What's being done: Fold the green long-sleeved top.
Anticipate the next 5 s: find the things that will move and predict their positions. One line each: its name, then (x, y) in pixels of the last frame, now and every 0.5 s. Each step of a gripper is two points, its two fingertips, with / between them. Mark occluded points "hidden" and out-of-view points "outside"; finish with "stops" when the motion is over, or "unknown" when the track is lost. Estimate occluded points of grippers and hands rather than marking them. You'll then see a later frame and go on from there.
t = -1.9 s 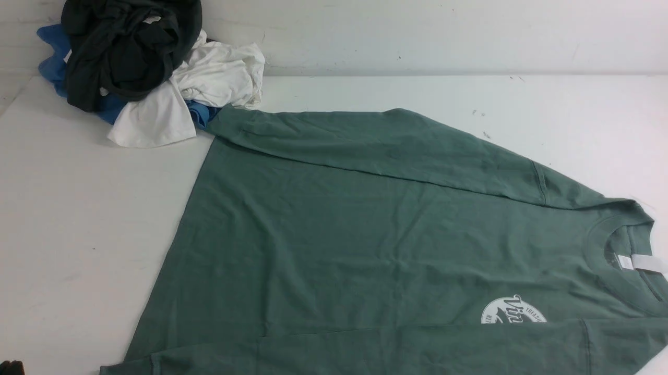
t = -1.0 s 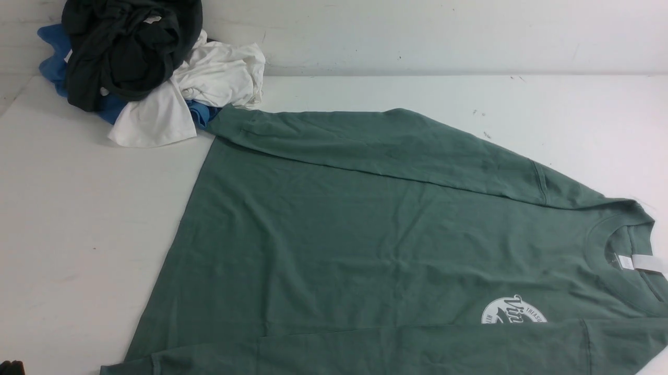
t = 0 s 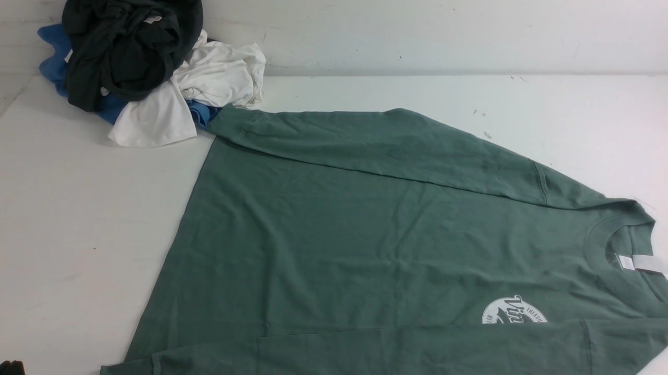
robot's left gripper: (16, 374)/(16, 374) (68, 366)/(68, 366) (51, 336)/(51, 336) outside (50, 363)/(87, 370) (79, 373)/(118, 374) (106, 373)/(108, 373) (91, 315)/(91, 315) (134, 194)/(134, 194) (140, 195)/(140, 195) (140, 193)/(140, 193)
robot's right gripper: outside outside outside outside (635, 345)/(636, 345) (618, 348)/(618, 348) (618, 346)/(618, 346) (627, 336)/(627, 336) (615, 319)/(618, 319) (575, 334)/(604, 331) (579, 330)/(590, 329)

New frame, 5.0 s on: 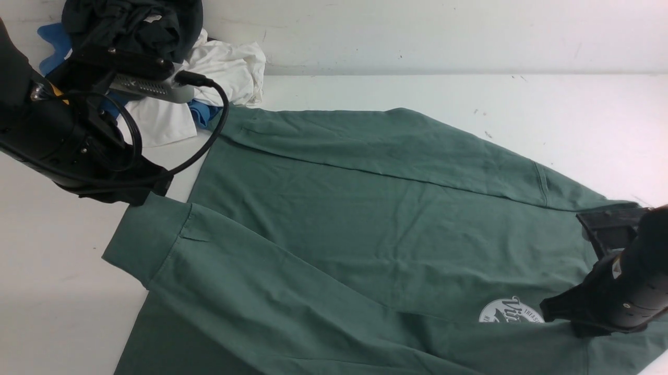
robot's left gripper: (140, 193)/(140, 193) (152, 164)/(152, 164) (196, 141)/(197, 141) (204, 132)/(236, 135) (207, 116)/(236, 117) (220, 131)/(246, 128) (233, 128)/(238, 128) (224, 125)/(247, 125) (232, 131)/(249, 131) (238, 127)/(239, 127) (216, 100)/(218, 101)
robot's right gripper: (579, 330)/(590, 329) (622, 319)/(623, 319) (635, 322)/(636, 322) (612, 233)/(640, 231) (570, 221)/(596, 219) (568, 219)/(594, 217) (568, 219)/(594, 216) (568, 219)/(594, 216) (568, 219)/(594, 216) (568, 219)/(594, 216) (575, 224)/(600, 221)

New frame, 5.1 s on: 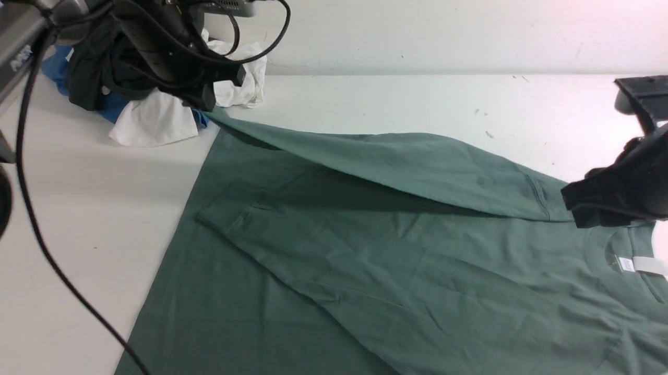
robot's left gripper: (205, 105)/(206, 105) (163, 219)/(165, 220) (148, 218)/(183, 233) outside outside outside outside outside outside outside outside
robot's right gripper: (581, 218)/(608, 215) (609, 208)/(637, 204) (558, 282)/(581, 268) (616, 362)/(637, 338) (623, 361)/(643, 337) (603, 363)/(627, 327) outside/(590, 351) outside/(612, 348) outside/(624, 340) outside outside/(638, 362)

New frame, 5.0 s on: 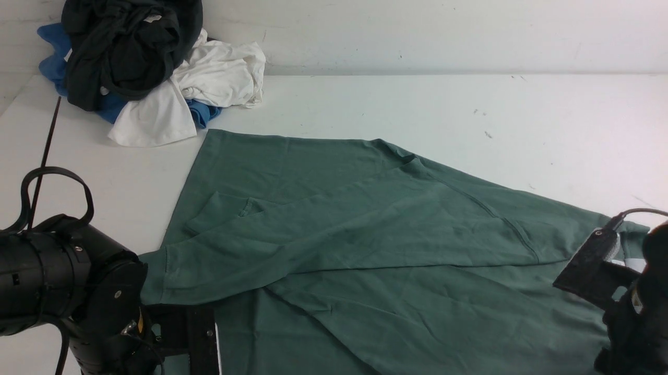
green long-sleeved top: (373, 278) (373, 278) (374, 279) (374, 279) (374, 279) (374, 279) (380, 259) (387, 233) (395, 207) (400, 198) (404, 192)
robot's left gripper: outside outside outside outside outside outside (109, 300)/(109, 301) (116, 131)/(117, 134) (174, 111)/(175, 113) (198, 111)/(199, 112) (211, 127)/(212, 128)
robot's right gripper: outside/(638, 362) outside/(640, 341) outside/(629, 363) outside outside/(627, 371) outside (600, 333)/(600, 331) (600, 232)/(601, 230) (599, 176)/(600, 175) (581, 179)/(582, 179) (569, 166)/(570, 166)

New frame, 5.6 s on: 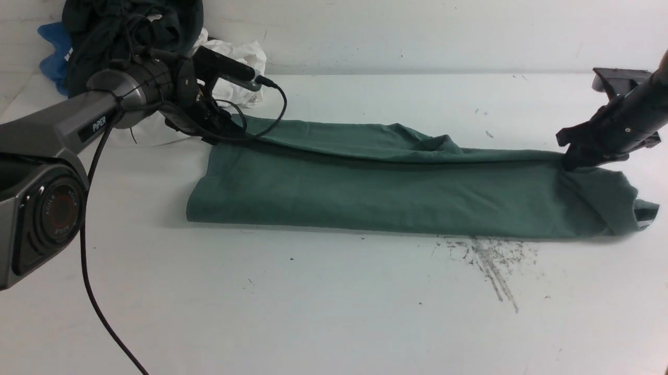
green long-sleeved top: (409, 185) (414, 184) (415, 184) (414, 195) (408, 239) (401, 245) (394, 251) stops
robot's left gripper: (202, 123)/(222, 131) (214, 142)/(228, 147) (264, 194)/(264, 194) (265, 199)/(265, 199) (239, 271)/(239, 271) (226, 285)/(226, 285) (221, 283)/(221, 283) (219, 283)/(219, 283) (216, 287)/(216, 287) stops
robot's right gripper: (564, 163)/(578, 163) (558, 127)/(583, 127) (469, 198)/(471, 197) (475, 222)/(476, 222) (507, 282)/(507, 282) (440, 225)/(440, 225) (410, 243)/(411, 243) (403, 208)/(403, 208) (408, 168)/(408, 168) (388, 219)/(388, 219) (377, 195)/(377, 195)

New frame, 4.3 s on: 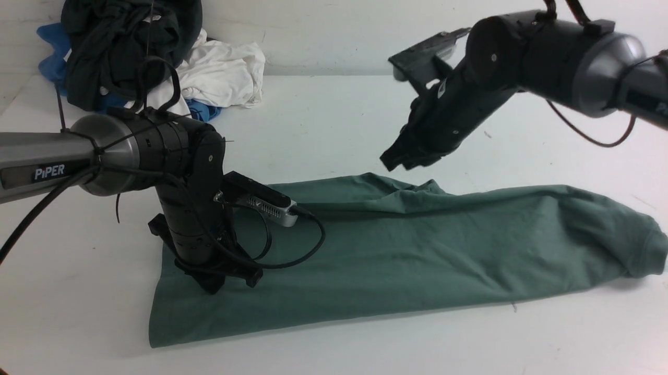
green long-sleeved top: (392, 252) (392, 251) (391, 249) (390, 249) (390, 249) (389, 250) (390, 254) (395, 258) (395, 258) (384, 257) (441, 259)
robot's left gripper: (216, 288)/(216, 288) (215, 288)/(215, 288) (215, 289)/(215, 289) (214, 290)/(214, 290) (214, 290)/(214, 290) (213, 290)/(213, 290) (180, 280)/(180, 280) (181, 283)/(181, 283) (184, 283)/(184, 283) (184, 283)/(184, 283) (185, 244)/(185, 244)
robot's right gripper: (405, 163)/(405, 163) (375, 220)/(375, 220) (402, 171)/(403, 171) (554, 164)/(554, 164) (646, 250)/(667, 251) (617, 260)/(647, 259) (663, 277)/(666, 277) outside outside (617, 278)/(654, 283) outside

